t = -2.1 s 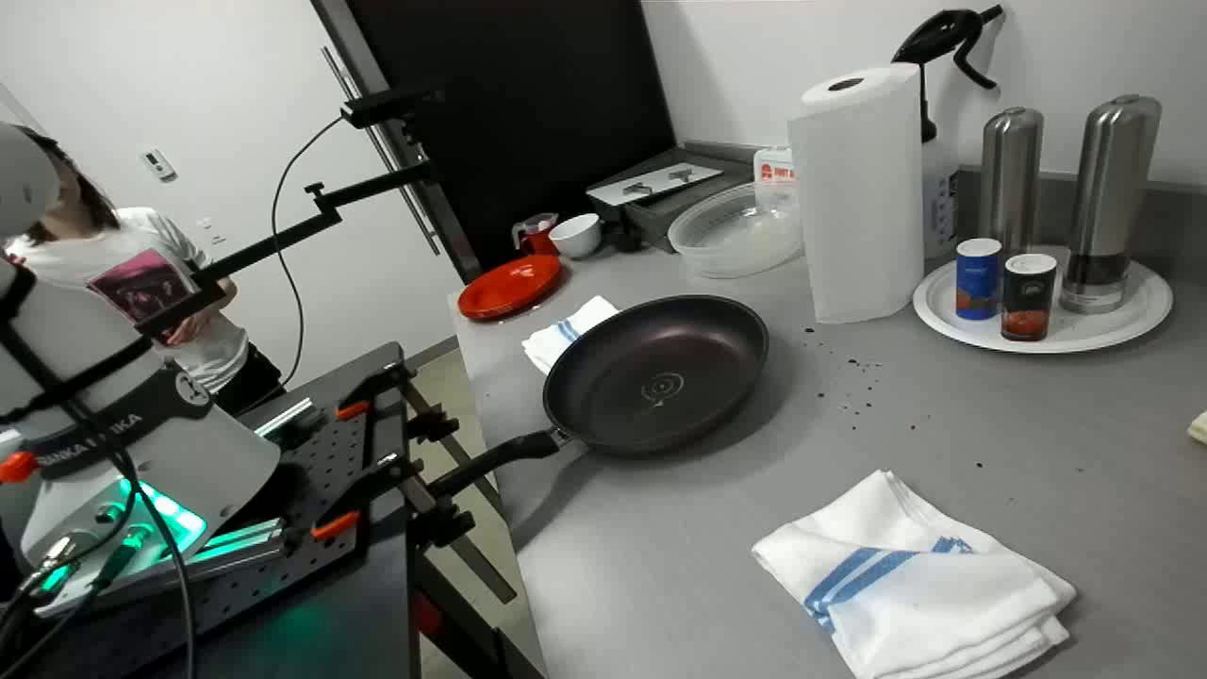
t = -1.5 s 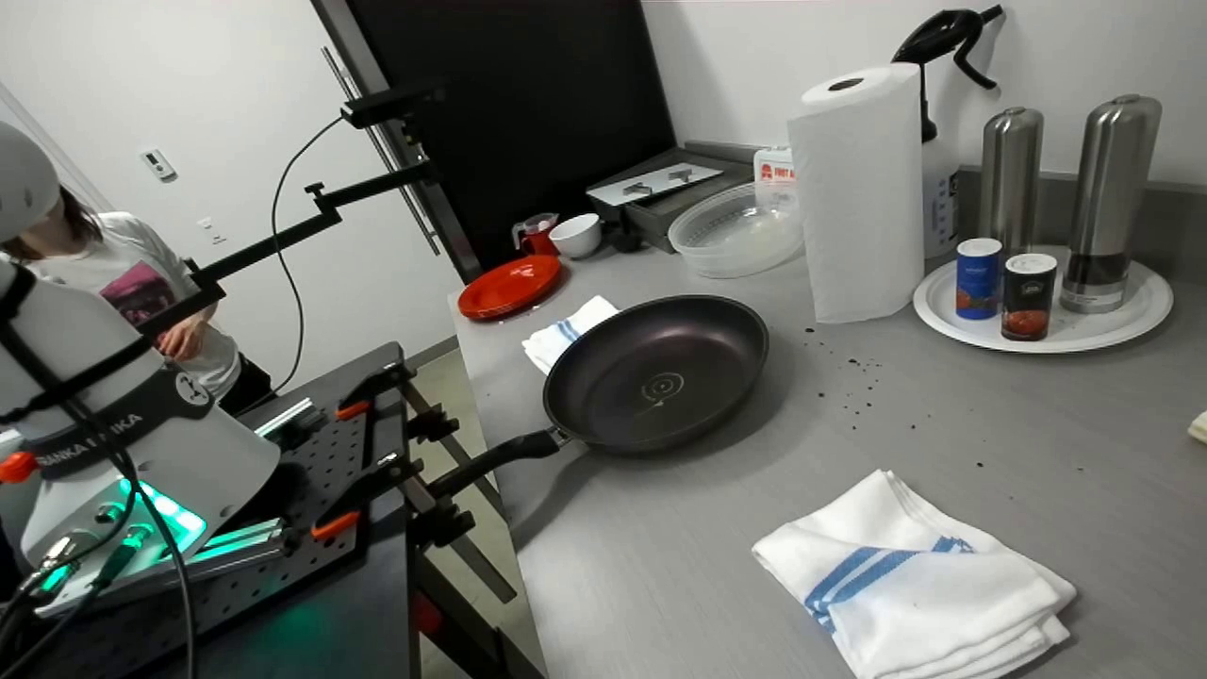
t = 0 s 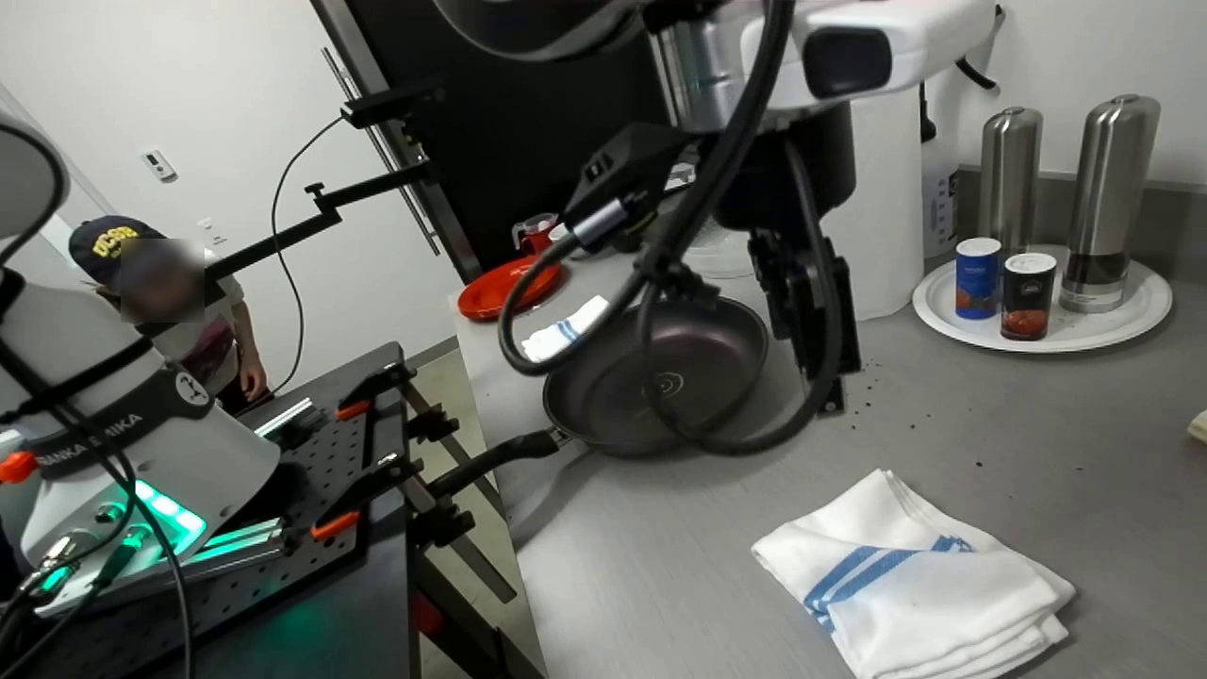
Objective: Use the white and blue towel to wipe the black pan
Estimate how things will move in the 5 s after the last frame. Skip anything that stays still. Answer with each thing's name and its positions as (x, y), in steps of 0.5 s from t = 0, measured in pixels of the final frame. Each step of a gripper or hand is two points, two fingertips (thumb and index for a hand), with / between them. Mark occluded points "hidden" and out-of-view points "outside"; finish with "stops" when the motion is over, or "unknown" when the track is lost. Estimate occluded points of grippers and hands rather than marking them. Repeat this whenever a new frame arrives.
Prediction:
white towel with blue stripes: (917, 581) (917, 581) (917, 581) (917, 581) (917, 581) (919, 583) (924, 586) (932, 522) (846, 388) (682, 331) (613, 334)
hand on the left: outside outside outside outside outside outside outside (213, 377)/(223, 390) (250, 334)/(259, 344) (265, 314)/(275, 325) (268, 318)/(279, 329)
hand on the right: (243, 385)/(251, 400) (244, 383)/(252, 399) (245, 382)/(252, 397) (245, 381)/(253, 396) (245, 381)/(253, 396) (245, 381)/(252, 396) (245, 379)/(251, 394) (250, 359)/(257, 377) (258, 344)/(263, 361) (266, 336)/(270, 355) (268, 337)/(269, 356)
gripper: (831, 418)/(794, 345) (860, 501)/(836, 417) (862, 559)/(852, 471) (859, 606)/(856, 514) (858, 609)/(858, 520) (862, 588)/(862, 548) (863, 580)/(863, 568) (871, 516)/(871, 505) (804, 376)/(802, 368) (649, 327)/(646, 323) (600, 338)/(597, 335)

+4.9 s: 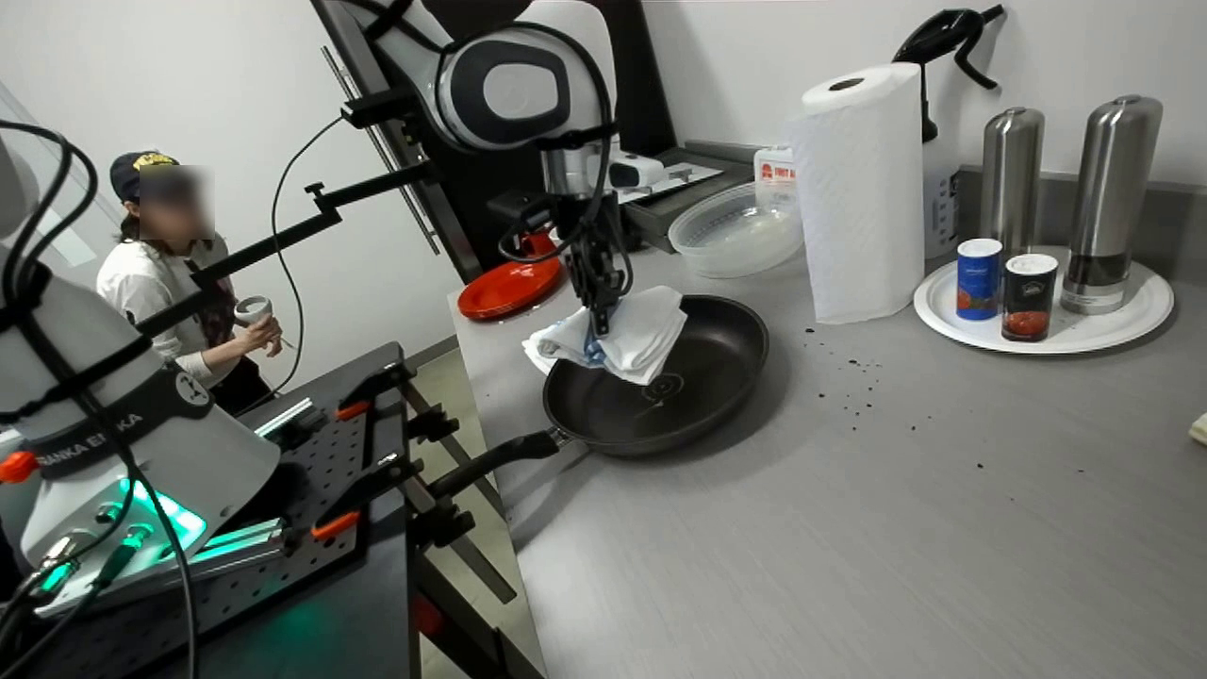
white towel with blue stripes: (615, 334) (600, 331) (581, 325) (570, 329) (580, 338) (597, 345) (609, 353) (610, 359) (612, 364) (619, 374) (642, 392)
hand on the left: (268, 317)/(279, 328) (268, 327)/(280, 334) (278, 339)/(289, 341) (295, 346)/(307, 352) (310, 357)/(323, 361) (312, 362)/(326, 367) (309, 368)/(323, 372) (309, 371)/(322, 374) (305, 375)/(321, 377) outside outside
hand on the right: (268, 338)/(270, 356) (270, 335)/(267, 356) (282, 333)/(280, 350) (302, 340)/(303, 355) (312, 348)/(315, 363) (307, 355)/(309, 369) (264, 355)/(268, 373) stops
gripper: (604, 336)/(600, 333) (585, 331)/(582, 328) (564, 317)/(562, 313) (554, 323)/(553, 318) (565, 341)/(563, 335) (582, 345)/(581, 340) (595, 362)/(594, 356) (593, 373)/(591, 367) (595, 382)/(593, 377) (604, 392)/(602, 386) (633, 414)/(630, 408)

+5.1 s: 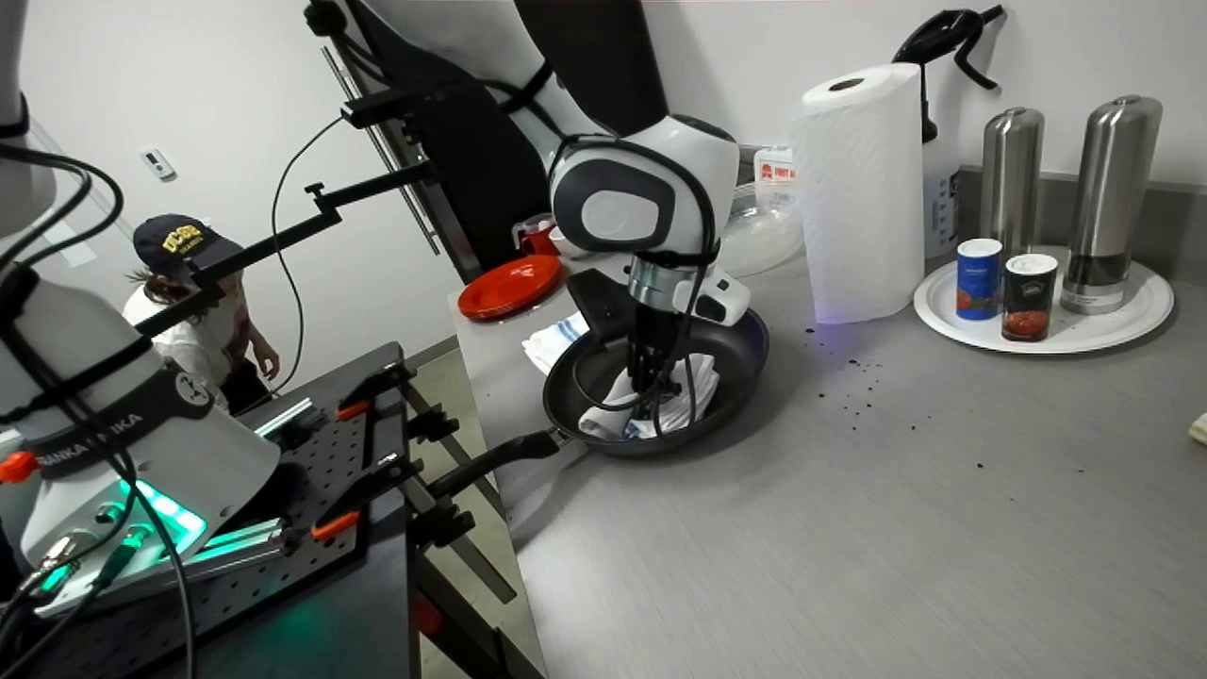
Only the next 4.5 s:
white towel with blue stripes: (653, 398) (687, 412) (743, 425) (842, 358) (826, 302) (836, 390) (844, 480) (845, 546) (845, 575) (845, 575)
black frying pan: (647, 381) (658, 389) (692, 402) (703, 407) stops
hand on the left: outside outside (270, 360)/(281, 372) (212, 330)/(227, 338) outside outside outside outside outside outside
hand on the right: (260, 360)/(268, 377) (257, 360)/(265, 379) (260, 352)/(271, 369) (245, 339)/(254, 357) (232, 339)/(243, 356) (220, 355)/(233, 372) (222, 361)/(235, 380) (224, 362)/(237, 381) (242, 365)/(256, 383) (249, 382)/(265, 396)
gripper: (641, 421)/(638, 416) (680, 443)/(676, 438) (742, 460)/(737, 458) (822, 367)/(816, 369) (801, 297)/(795, 298) (809, 392)/(801, 385) (809, 496)/(804, 483) (835, 551)/(820, 517) (845, 544)/(805, 454) (824, 461)/(762, 360)

